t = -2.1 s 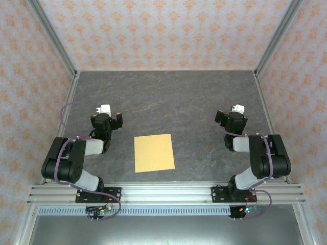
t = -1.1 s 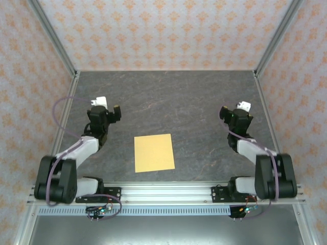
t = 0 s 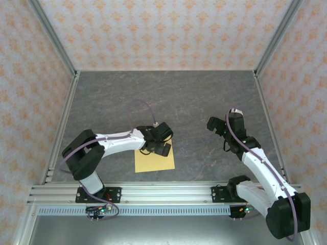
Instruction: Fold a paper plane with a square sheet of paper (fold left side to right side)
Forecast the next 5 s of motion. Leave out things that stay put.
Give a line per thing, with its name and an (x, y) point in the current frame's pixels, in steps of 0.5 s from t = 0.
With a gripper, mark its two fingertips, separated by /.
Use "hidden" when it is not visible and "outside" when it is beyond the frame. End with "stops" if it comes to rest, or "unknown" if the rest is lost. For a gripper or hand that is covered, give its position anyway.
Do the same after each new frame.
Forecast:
yellow paper sheet: (154, 153) (158, 149) (164, 144) (166, 141) (166, 141) (166, 141) (165, 140) (166, 136) (172, 123) (172, 114) (167, 118)
robot's left gripper: (148, 144)/(165, 150) (154, 144)/(170, 149) (164, 133)/(179, 139) (155, 129)/(170, 131) (150, 148)/(164, 148) (150, 149)/(162, 148) (151, 147)/(163, 147) (139, 134)/(150, 130) (134, 123)/(143, 119) (143, 109)/(149, 113) (152, 114)/(153, 117)
robot's right gripper: (213, 121)/(230, 127) (213, 122)/(230, 128) (213, 122)/(230, 129) (192, 124)/(209, 129) (173, 127)/(190, 129) (167, 132)/(184, 132) (168, 135)/(178, 135) (167, 137)/(172, 137) (176, 117)/(179, 118) (170, 114)/(171, 112) (170, 118)/(170, 115)

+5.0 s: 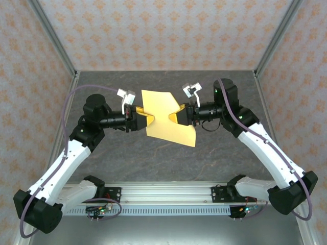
yellow paper sheet: (167, 118) (167, 116) (168, 128) (166, 133) (169, 134) (171, 133) (173, 133) stops
robot's left gripper: (152, 113)/(153, 118) (152, 114)/(152, 114) (155, 127)/(155, 127) (153, 133)/(153, 133) (157, 131)/(162, 129) (166, 133)/(173, 131) (169, 130)/(172, 129) (169, 130)/(171, 129) (161, 132)/(168, 130) (164, 136)/(171, 134) (165, 135)/(171, 134)
robot's right gripper: (170, 118)/(170, 116) (173, 113)/(177, 109) (184, 117)/(196, 119) (176, 130)/(179, 132) (175, 134)/(179, 135) (177, 130)/(182, 132) (174, 122)/(179, 126) (174, 126)/(174, 126) (180, 129)/(180, 129) (181, 130)/(183, 131) (188, 122)/(195, 124)

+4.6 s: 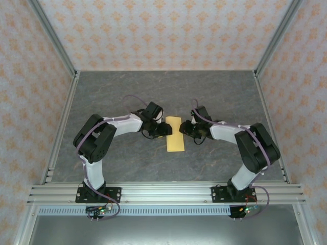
robot's right gripper: (181, 130)/(186, 132) (189, 122)/(196, 124) (190, 124)/(198, 126) (190, 124)/(198, 126) (190, 125)/(198, 127) (189, 126)/(197, 128) (189, 126)/(197, 128) (189, 126)/(197, 128) (189, 126)/(197, 128) (188, 127)/(195, 129) (182, 135)/(182, 135)

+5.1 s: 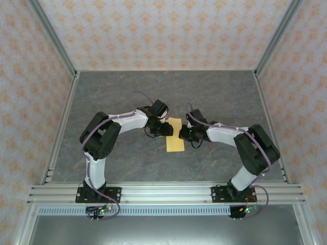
robot's left gripper: (165, 135)/(171, 135) (165, 135)/(171, 135) (168, 125)/(172, 125) (171, 133)/(173, 133) (167, 136)/(170, 136) (163, 132)/(165, 131) (170, 131)/(172, 130) (170, 131)/(172, 131) (170, 131)/(172, 131) (171, 134)/(174, 133) (172, 137)/(175, 137)
robot's right gripper: (181, 136)/(181, 136) (180, 137)/(180, 137) (180, 137)/(180, 137) (180, 137)/(180, 137) (180, 137)/(180, 137) (180, 137)/(180, 137) (180, 137)/(180, 137) (181, 130)/(181, 131) (176, 124)/(176, 124) stops

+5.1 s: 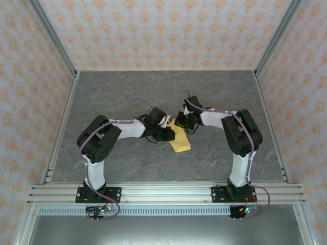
robot's left gripper: (172, 139)/(175, 139) (173, 146)/(175, 146) (176, 140)/(179, 140) (176, 143)/(178, 143) (175, 145)/(177, 146) (178, 154)/(180, 154) (176, 150)/(178, 150) (168, 134)/(170, 133) (175, 132)/(177, 132) (173, 135)/(175, 135) (170, 131)/(172, 131)
robot's right gripper: (176, 125)/(176, 125) (176, 125)/(176, 125) (176, 125)/(176, 125) (176, 125)/(176, 125) (176, 125)/(176, 125) (176, 125)/(176, 125) (176, 125)/(176, 126) (179, 118)/(181, 118) (182, 142)/(183, 142) (184, 146)/(185, 146) (184, 146)/(184, 146)

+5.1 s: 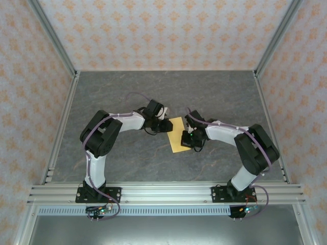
robot's left gripper: (169, 129)/(172, 129) (165, 119)/(167, 118) (155, 115)/(160, 114) (146, 120)/(153, 118) (144, 119)/(151, 117) (152, 126)/(159, 125) (152, 127)/(160, 126) (152, 127)/(160, 126) (150, 125)/(159, 124) (159, 133)/(165, 133) (168, 143)/(172, 142)
robot's right gripper: (184, 146)/(184, 146) (183, 145)/(184, 145) (181, 139)/(186, 140) (181, 144)/(192, 146) (173, 147)/(185, 148) (177, 134)/(189, 138) (176, 132)/(187, 137) (174, 133)/(185, 137) (169, 132)/(180, 137) (175, 123)/(187, 127) (178, 126)/(190, 130)

